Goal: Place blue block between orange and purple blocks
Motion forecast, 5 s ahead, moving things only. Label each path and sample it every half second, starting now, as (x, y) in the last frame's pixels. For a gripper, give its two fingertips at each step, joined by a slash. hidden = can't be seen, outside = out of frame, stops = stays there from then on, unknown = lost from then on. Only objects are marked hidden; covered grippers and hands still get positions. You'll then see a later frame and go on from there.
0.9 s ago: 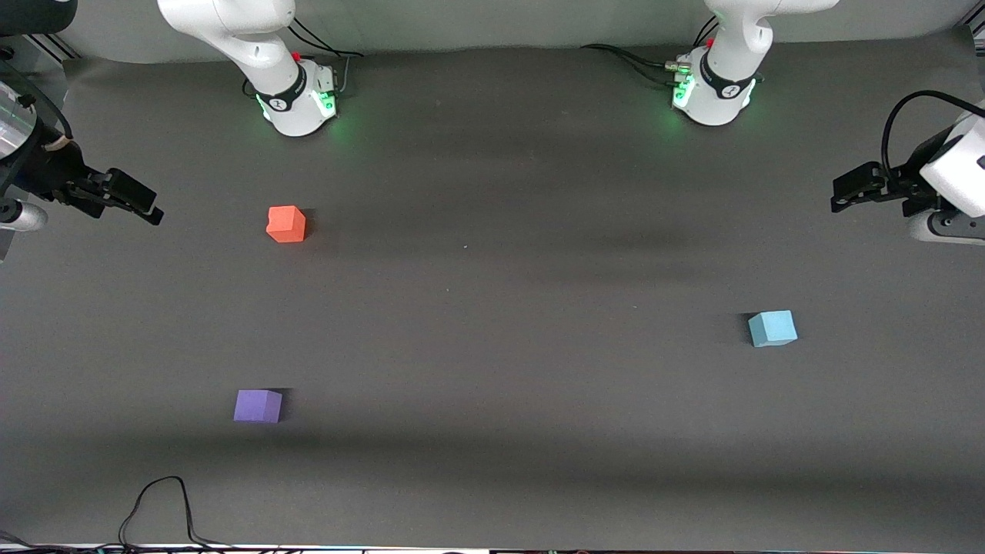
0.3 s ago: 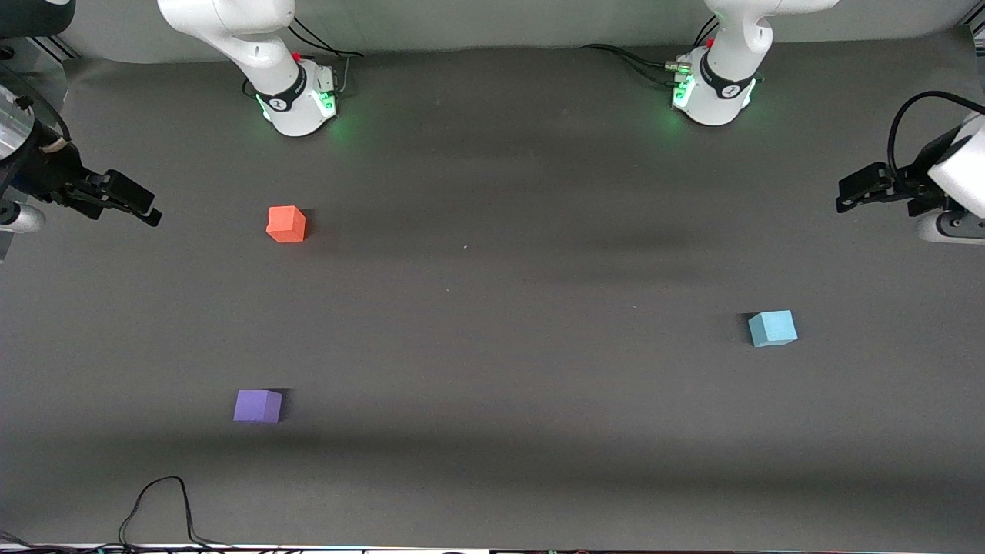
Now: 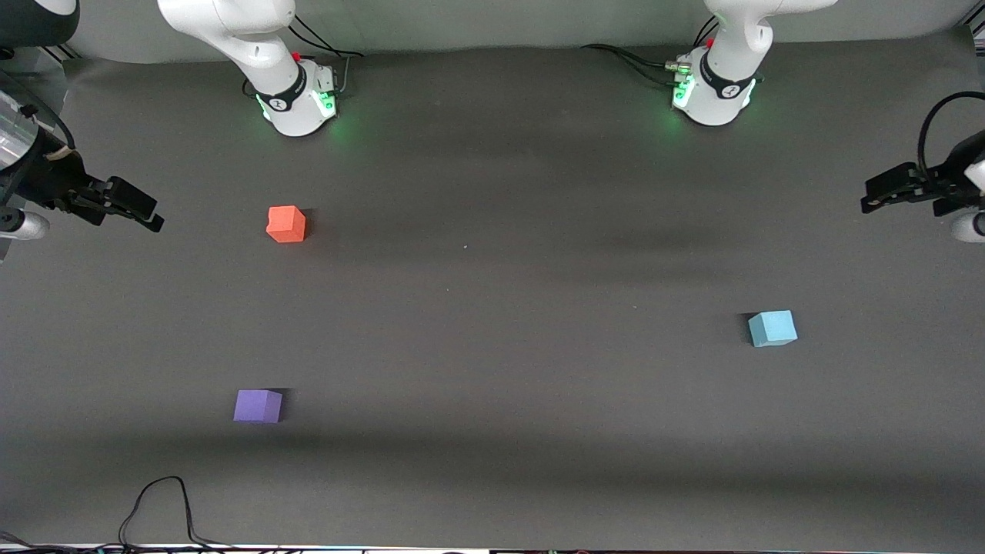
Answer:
light blue block: (773, 328) (773, 328) (773, 328) (773, 328) (781, 327) (789, 327) (738, 313) (555, 269) hidden hidden (457, 275)
robot's left gripper: (865, 207)/(932, 209) (869, 240)/(934, 241) (803, 312)/(854, 313) (765, 333)/(808, 333) (756, 332)/(790, 330) (772, 336)/(799, 335) (742, 325)/(775, 322) (523, 279)/(553, 274) (442, 257)/(467, 255) (443, 271)/(467, 269) (437, 277)/(476, 273)
robot's right gripper: (105, 220)/(158, 226) (113, 230)/(166, 236) (111, 231)/(162, 237) (112, 231)/(164, 238) (113, 232)/(164, 239) (112, 233)/(164, 240) (111, 233)/(163, 240) (112, 235)/(165, 239) (123, 241)/(175, 244) (131, 243)/(183, 245) (169, 253)/(223, 251)

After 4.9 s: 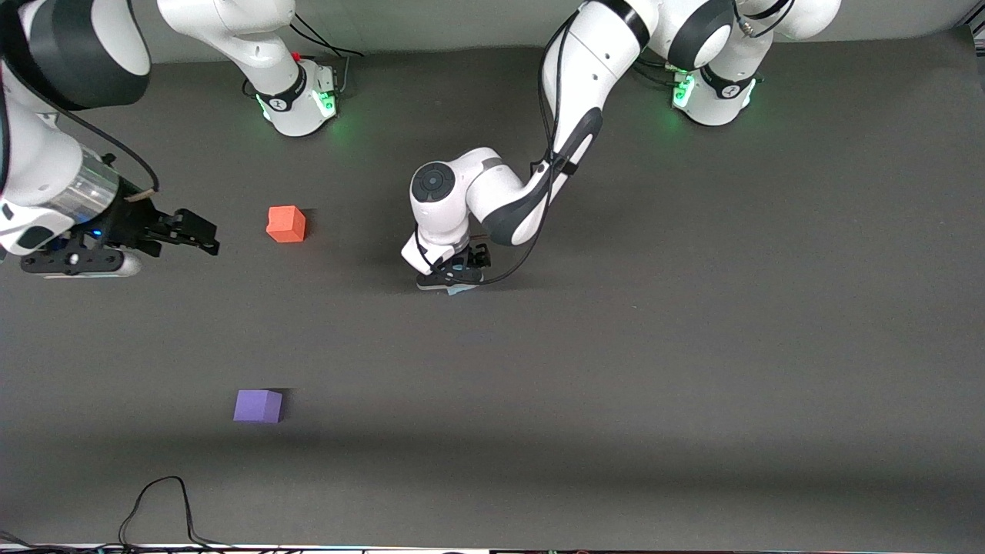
light blue block: (457, 275) (457, 275) (457, 275) (456, 276) (452, 280) (448, 283) (402, 290) (306, 302) (275, 310) stops
robot's left gripper: (436, 274)/(474, 271) (482, 302)/(528, 295) (689, 307)/(740, 304) (848, 263)/(908, 264) (872, 219)/(940, 221) (848, 221)/(917, 225) (848, 222)/(917, 225) (846, 224)/(914, 227) (838, 223)/(906, 227) stops
robot's right gripper: (162, 251)/(215, 250) (230, 257)/(283, 254) (367, 266)/(416, 261) (418, 279)/(461, 274) (439, 276)/(479, 272) (445, 277)/(472, 274) (416, 289)/(442, 290) (296, 304)/(324, 305) (261, 310)/(286, 310) (265, 315)/(289, 315) (259, 315)/(291, 316)

